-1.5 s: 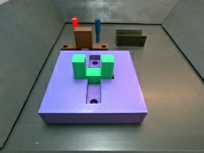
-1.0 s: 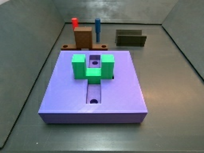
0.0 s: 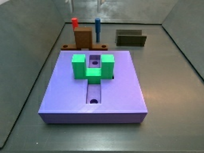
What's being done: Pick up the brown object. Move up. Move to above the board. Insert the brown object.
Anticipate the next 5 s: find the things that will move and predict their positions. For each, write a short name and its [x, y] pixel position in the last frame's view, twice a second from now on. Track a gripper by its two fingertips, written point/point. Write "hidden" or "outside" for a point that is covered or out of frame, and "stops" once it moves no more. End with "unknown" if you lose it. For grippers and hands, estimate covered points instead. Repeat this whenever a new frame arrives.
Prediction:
gripper: [98, 11]/[73, 11] [96, 27]/[73, 26] [95, 33]/[72, 32] [94, 39]/[72, 38] [88, 39]/[78, 39] [90, 38]/[80, 38] [89, 38]/[78, 38] [90, 36]/[80, 36] [89, 12]/[77, 12] outside outside

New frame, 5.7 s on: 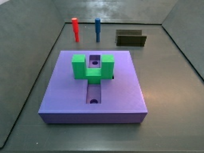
brown T-shaped block: hidden hidden hidden [104, 8] [95, 23] [91, 39] [90, 51] [91, 61] [90, 75] [90, 76] [94, 81]
gripper: outside outside outside outside outside [89, 23]/[90, 15] [92, 36]/[93, 28] [90, 48]/[92, 40] [90, 60]/[91, 51] [91, 61]/[92, 52] [96, 65]/[97, 56]

